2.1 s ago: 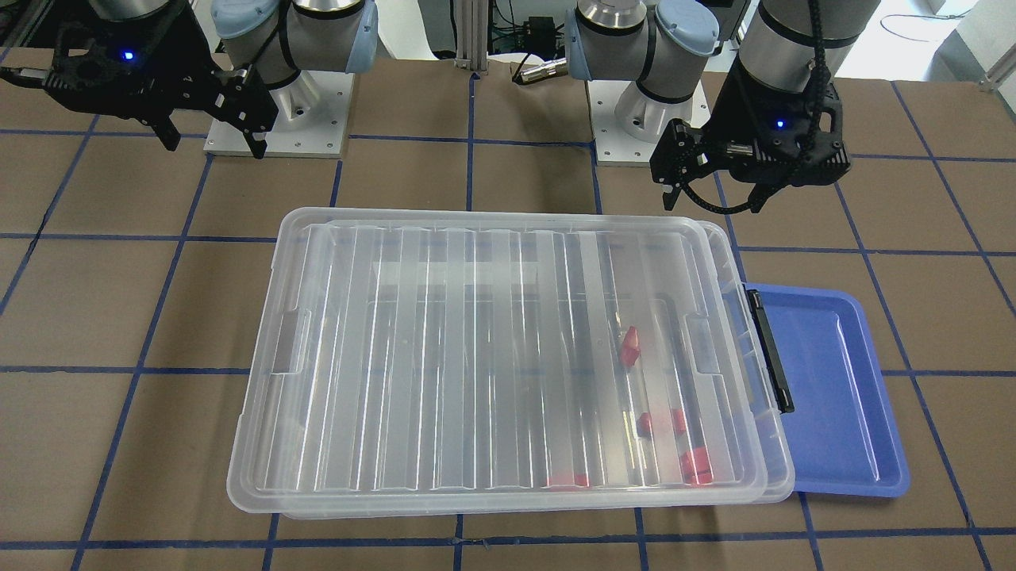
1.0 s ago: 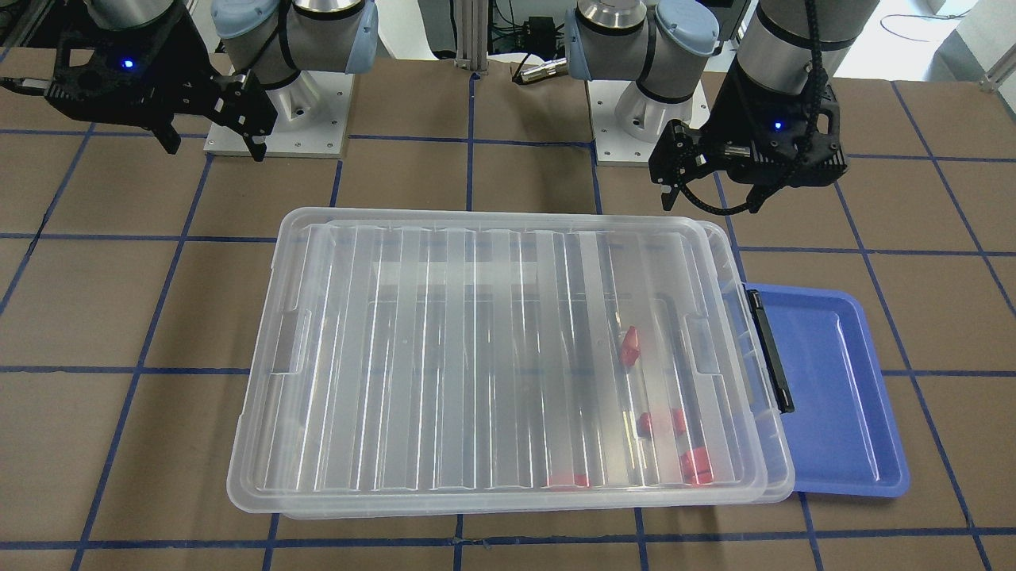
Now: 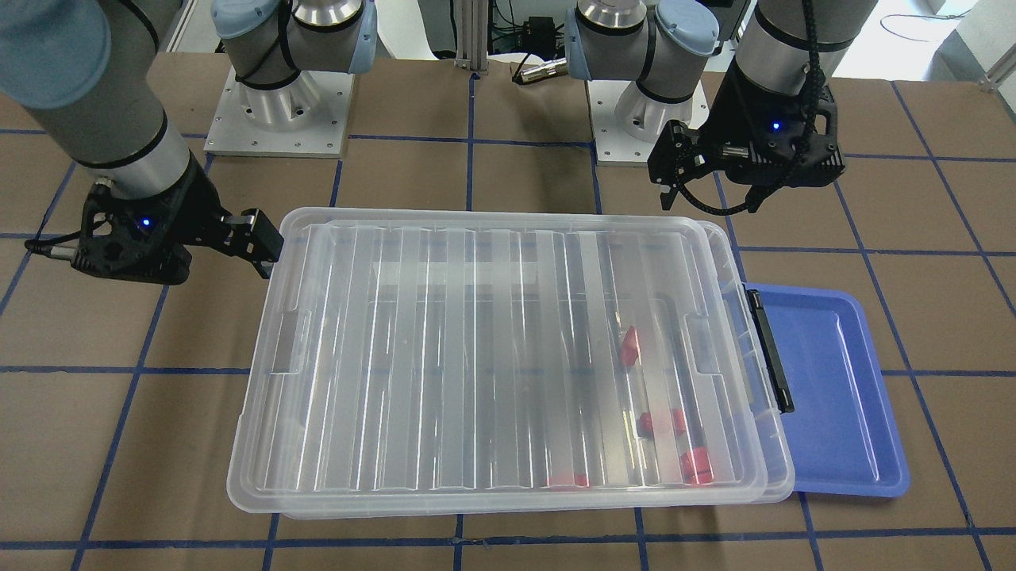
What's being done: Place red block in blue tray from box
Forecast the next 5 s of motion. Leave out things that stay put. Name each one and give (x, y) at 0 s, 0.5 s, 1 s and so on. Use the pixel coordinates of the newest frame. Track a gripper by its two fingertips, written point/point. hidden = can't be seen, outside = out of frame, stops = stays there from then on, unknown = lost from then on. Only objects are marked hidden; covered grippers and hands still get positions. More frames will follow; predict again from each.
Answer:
clear plastic box lid: (506, 358) (506, 358) (497, 359) (481, 361) (464, 361) (434, 361) (409, 359) (388, 358) (369, 357) (355, 356) (349, 355)
robot's right gripper: (268, 289)/(194, 282) (277, 324)/(206, 318) (279, 332)/(210, 326) (267, 334)/(197, 327) (243, 337)/(171, 328) (219, 337)/(146, 329) (185, 337)/(111, 329) (165, 335)/(89, 328) (145, 332)/(67, 326) (129, 330)/(49, 325) (123, 327)/(44, 322)

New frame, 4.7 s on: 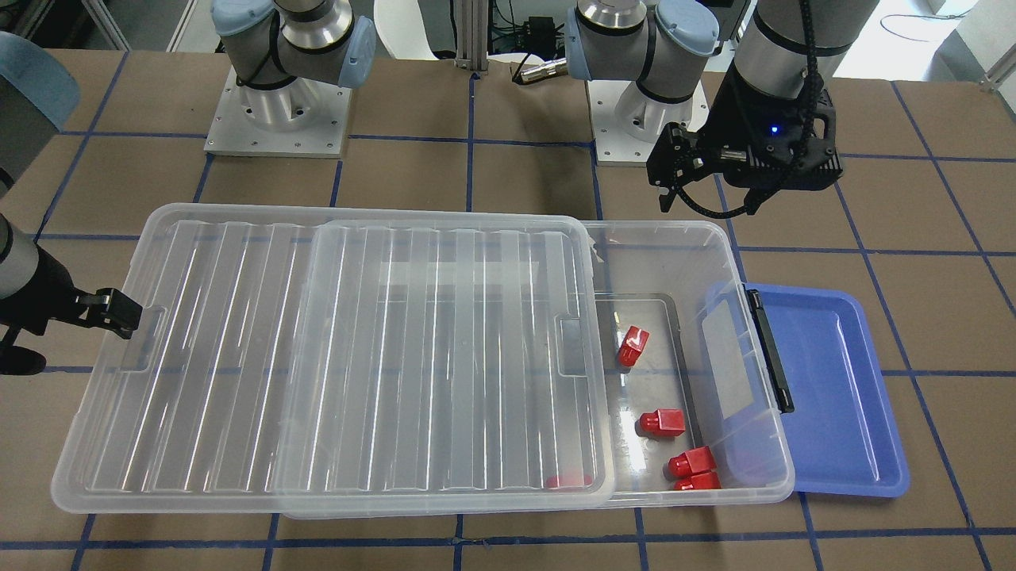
robot's left gripper: (744, 210)/(666, 207) (740, 213)/(663, 210) (725, 234)/(652, 230) (702, 275)/(636, 271) (695, 293)/(632, 288) (686, 313)/(626, 309) (679, 321)/(621, 321) (672, 331)/(616, 331) (665, 340)/(611, 339) (659, 344)/(608, 342) (642, 346)/(621, 346)
robot's right gripper: (124, 329)/(44, 324) (123, 322)/(43, 317) (108, 237)/(20, 230) (105, 178)/(13, 169) (110, 177)/(21, 165) (117, 175)/(27, 162) (120, 175)/(30, 163) (122, 176)/(33, 164) stops

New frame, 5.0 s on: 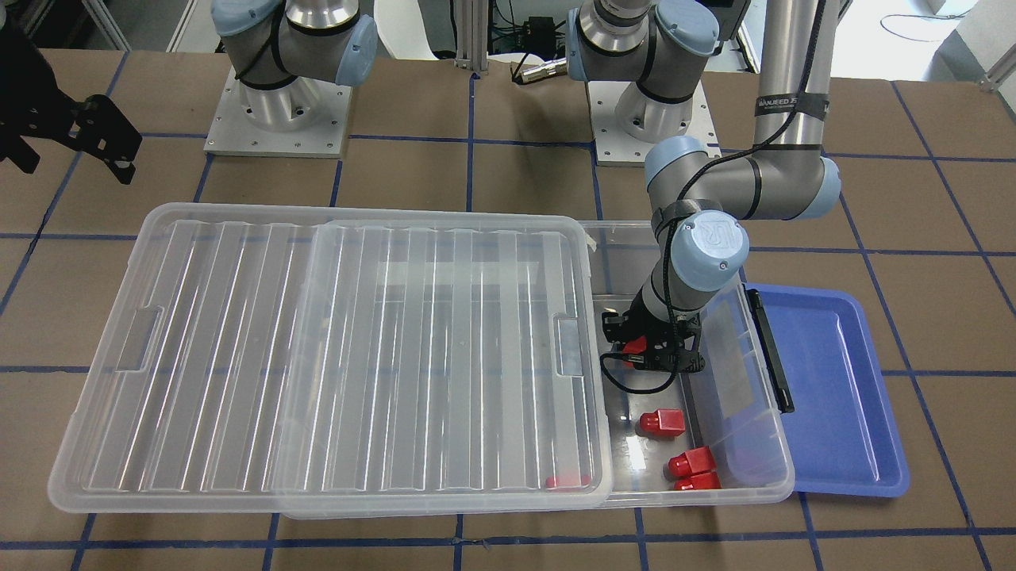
red block: (632, 346) (654, 330) (677, 315) (742, 313) (832, 324) (834, 351) (833, 375) (822, 385) stops
robot's left gripper: (643, 346)/(620, 346) (643, 344)/(622, 343) (678, 314)/(654, 313) (761, 300)/(735, 299) (839, 319)/(815, 316) (843, 360)/(820, 355) (831, 374)/(811, 370) (838, 385)/(807, 378) (857, 369)/(807, 358) (865, 327)/(809, 315) (799, 284)/(732, 278)
robot's right gripper: (127, 177)/(38, 166) (129, 177)/(41, 166) (131, 178)/(43, 166) (132, 179)/(45, 168) (129, 183)/(42, 172) (129, 188)/(43, 177) (128, 195)/(42, 183) (128, 203)/(43, 192) (118, 215)/(35, 203) (87, 271)/(7, 261) (80, 287)/(6, 277)

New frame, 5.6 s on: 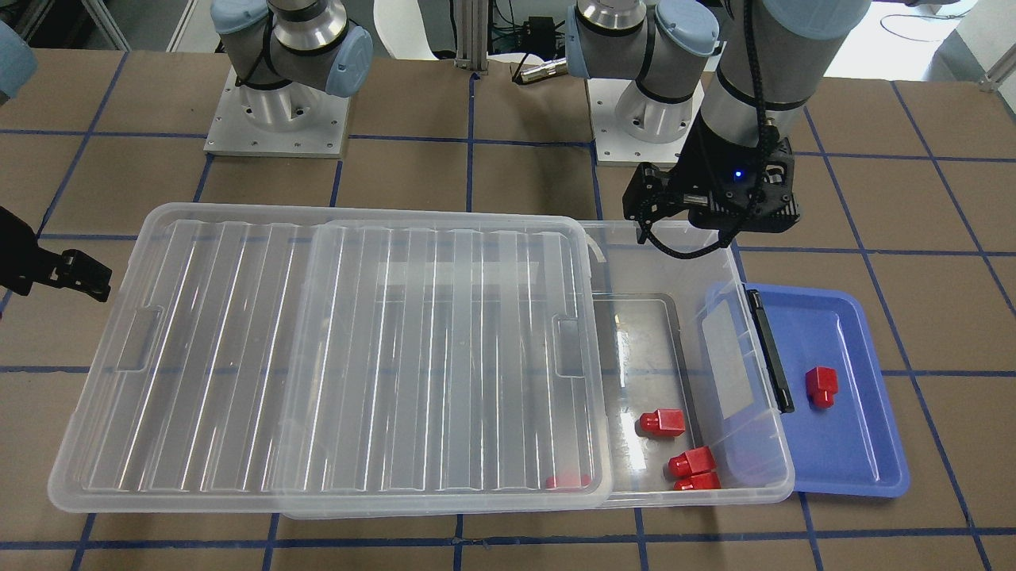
clear plastic box lid: (348, 355) (351, 355) (387, 356) (427, 356) (465, 357) (486, 355) (492, 355) (499, 354) stops
robot's right gripper: (102, 293)/(31, 286) (120, 294)/(47, 290) (150, 297)/(76, 296) (196, 300)/(122, 300) (232, 299)/(159, 301) (250, 297)/(177, 302) (260, 296)/(187, 302) (266, 296)/(193, 302) (261, 293)/(186, 298) (259, 231)/(180, 228) (288, 184)/(210, 186)

